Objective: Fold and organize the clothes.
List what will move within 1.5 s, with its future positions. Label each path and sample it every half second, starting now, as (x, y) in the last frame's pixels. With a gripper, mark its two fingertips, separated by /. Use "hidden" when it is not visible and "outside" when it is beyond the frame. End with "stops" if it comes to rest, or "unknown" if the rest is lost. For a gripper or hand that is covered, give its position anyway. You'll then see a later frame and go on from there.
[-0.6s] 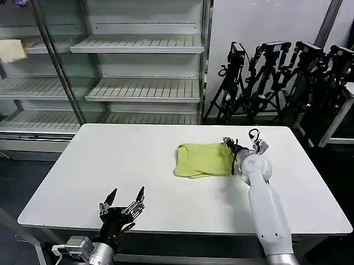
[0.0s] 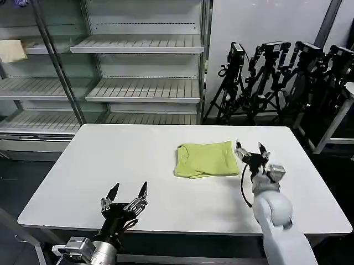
robot's left gripper: (119, 183)/(142, 181) (119, 177)/(143, 177) (118, 177)/(142, 177) (114, 176)/(139, 177)
robot's right gripper: (238, 136)/(256, 139) (252, 161)/(275, 161) (256, 176)/(282, 175) (259, 178)/(286, 177)

